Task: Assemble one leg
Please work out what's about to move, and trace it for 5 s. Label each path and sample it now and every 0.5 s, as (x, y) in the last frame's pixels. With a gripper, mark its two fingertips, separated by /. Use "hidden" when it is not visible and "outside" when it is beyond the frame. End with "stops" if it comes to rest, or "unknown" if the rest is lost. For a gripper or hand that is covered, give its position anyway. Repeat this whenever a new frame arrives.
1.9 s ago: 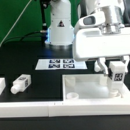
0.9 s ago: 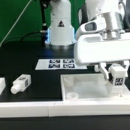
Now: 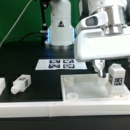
gripper: (106, 76)/(129, 74) (108, 79)/outside (112, 78)/(126, 76) (109, 79)/(121, 79) (112, 79)/(122, 80) (113, 78)/(122, 81) (108, 78)/outside (106, 80)/outside (106, 83)/(126, 78) (111, 81)/(122, 80) (109, 81)/(120, 81)

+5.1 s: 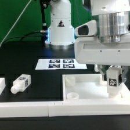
gripper: (109, 80)/(120, 82) (111, 80)/(119, 82) (106, 79)/outside (106, 80)/outside (112, 79)/(125, 77) (111, 78)/(123, 78) (109, 78)/(118, 80) (109, 77)/(118, 81) (105, 78)/outside (105, 80)/(129, 78) (110, 79)/(124, 79)

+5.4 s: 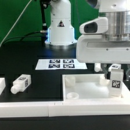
gripper: (111, 78)/(123, 79) (114, 78)/(119, 82) (108, 77)/(124, 83) (104, 79)/(129, 81) (106, 80)/outside (112, 79)/(123, 80) (114, 78)/(123, 81) (118, 78)/(122, 82) (113, 77)/(128, 83) (110, 79)/outside (103, 81)/(129, 79)

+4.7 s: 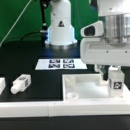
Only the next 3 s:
gripper: (108, 80)/outside (106, 81)/(127, 80) (110, 80)/(121, 81) (110, 79)/(117, 82) (114, 78)/(115, 82) (114, 78)/(115, 82) (112, 73)/(127, 80)

